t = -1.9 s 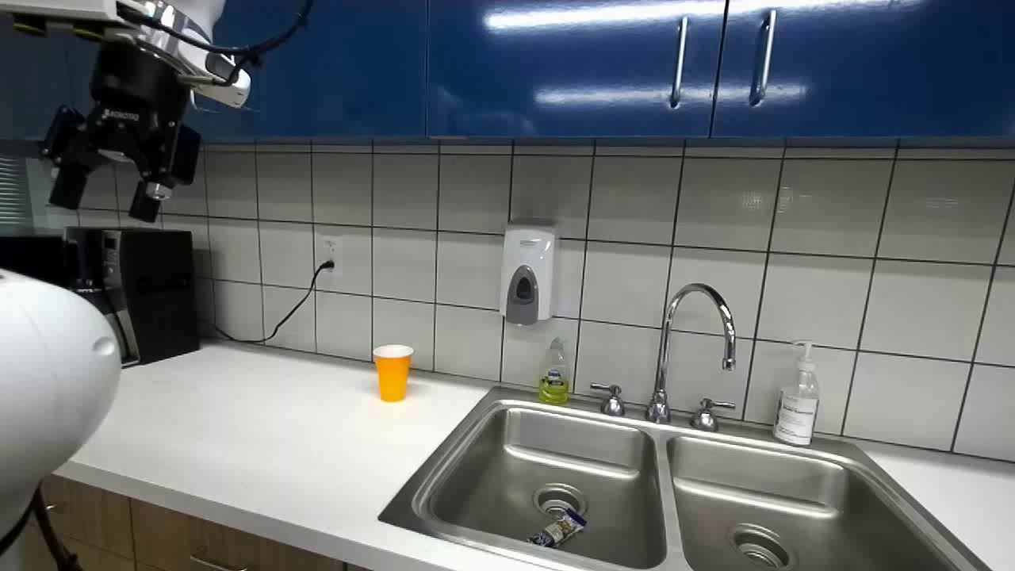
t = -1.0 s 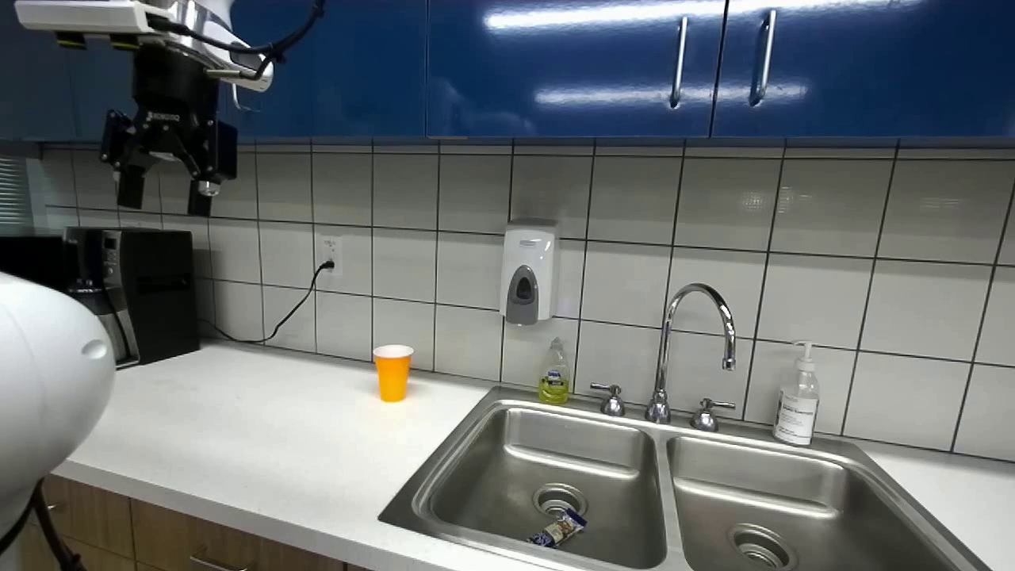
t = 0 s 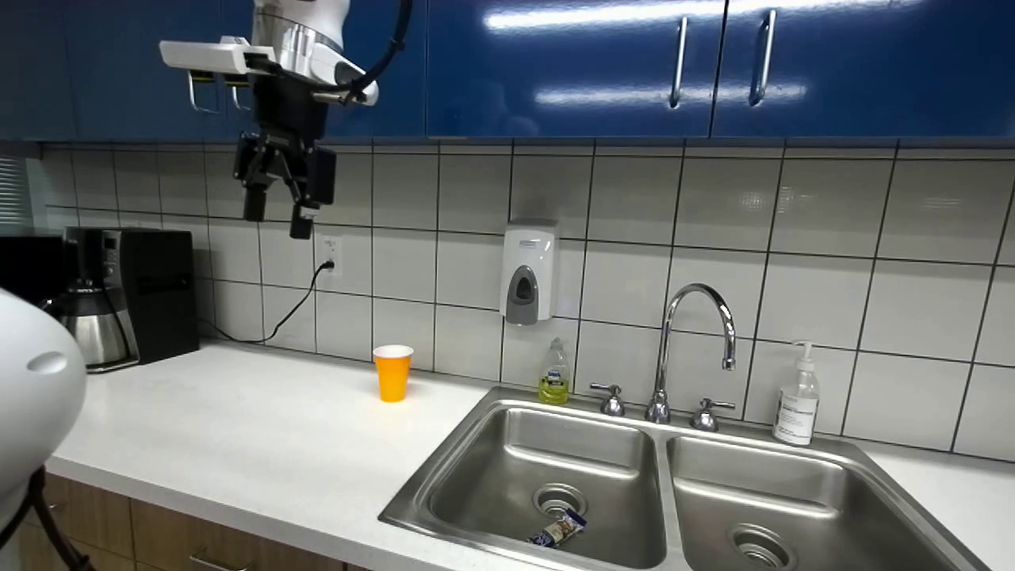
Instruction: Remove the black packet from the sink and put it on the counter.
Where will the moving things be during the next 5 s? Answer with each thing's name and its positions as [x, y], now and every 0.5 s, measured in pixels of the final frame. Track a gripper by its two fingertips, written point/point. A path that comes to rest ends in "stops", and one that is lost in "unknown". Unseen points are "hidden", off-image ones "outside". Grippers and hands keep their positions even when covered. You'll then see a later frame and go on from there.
gripper: [304, 239]/[257, 223] [368, 250]/[325, 235] [405, 258]/[361, 244] [405, 258]/[362, 243] [447, 299]/[406, 282] [495, 354]/[456, 333] [538, 402]/[498, 378] [575, 429]/[534, 405] [591, 456]/[550, 433] [590, 476]/[550, 455] [581, 485]/[542, 465]

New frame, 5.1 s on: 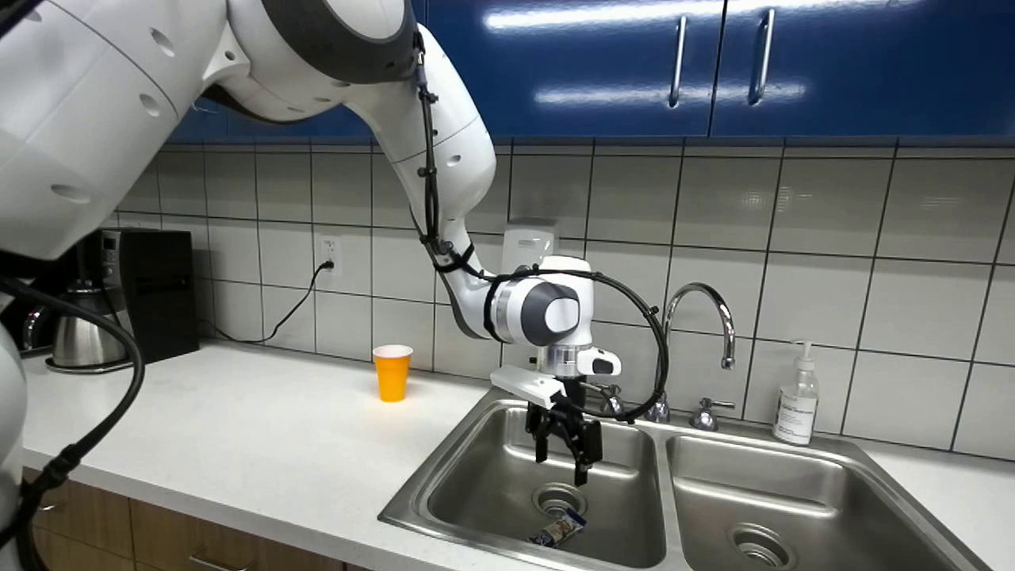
black snack packet: [558, 528] [558, 528] [558, 528] [558, 528] [558, 528] [558, 528] [558, 528] [557, 530] [556, 533] [555, 530] [550, 493]
gripper: [582, 484]/[543, 464] [579, 489]/[541, 467] [577, 517]/[539, 493] [578, 532]/[541, 508] [580, 544]/[544, 520] [576, 543]/[542, 521] [574, 542]/[541, 521] [569, 544]/[547, 530] [564, 540]/[552, 533] [564, 538]/[552, 530] [567, 495]/[555, 488]

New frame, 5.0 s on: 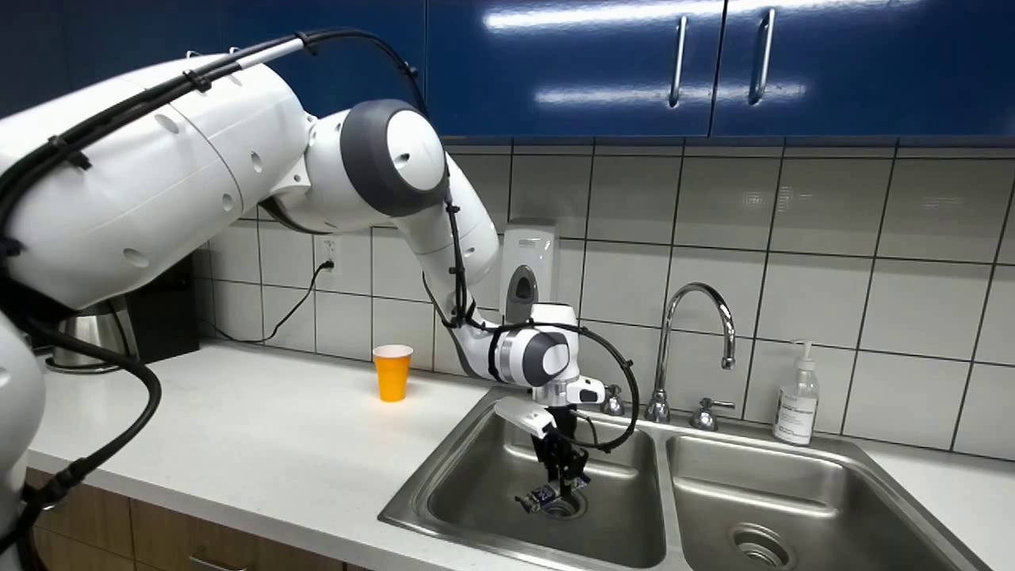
black snack packet: [550, 493] [542, 459] [524, 440] [480, 422] [423, 433] [370, 450] [336, 455] [320, 459] [319, 463] stops
gripper: [567, 495]/[555, 488] [558, 462]/[545, 456] [542, 438]/[526, 436] [499, 419]/[481, 419] [439, 429]/[420, 429] [385, 447]/[365, 449] [349, 448]/[329, 451] [335, 454]/[315, 457] [328, 462]/[308, 465] [331, 465]/[311, 467] [335, 464]/[316, 466]

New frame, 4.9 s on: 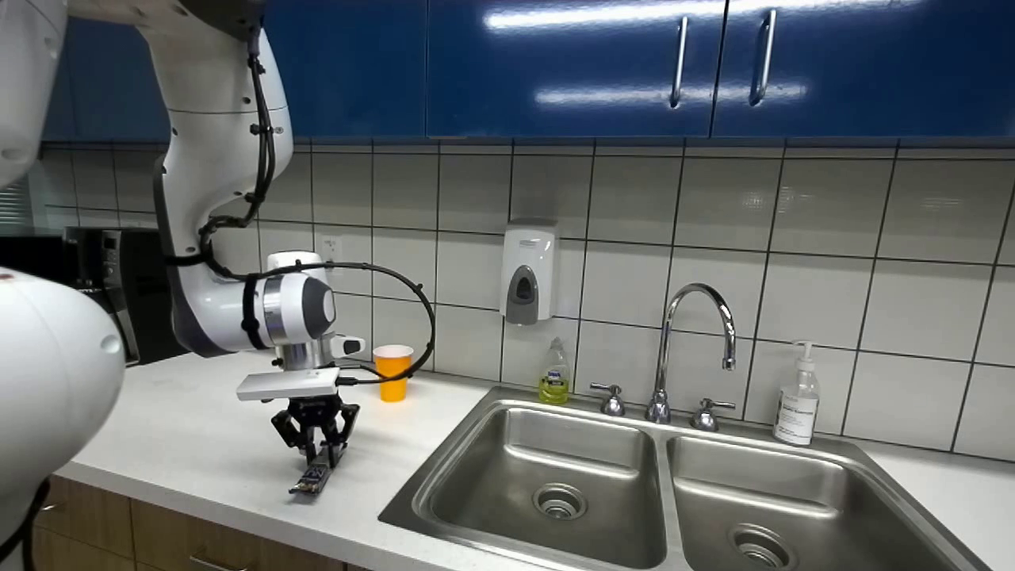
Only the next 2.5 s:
gripper: [334, 464]/[315, 466] [339, 463]/[321, 466] [351, 458]/[307, 463] [359, 444]/[309, 448] [368, 435]/[320, 434] [366, 427]/[318, 422]

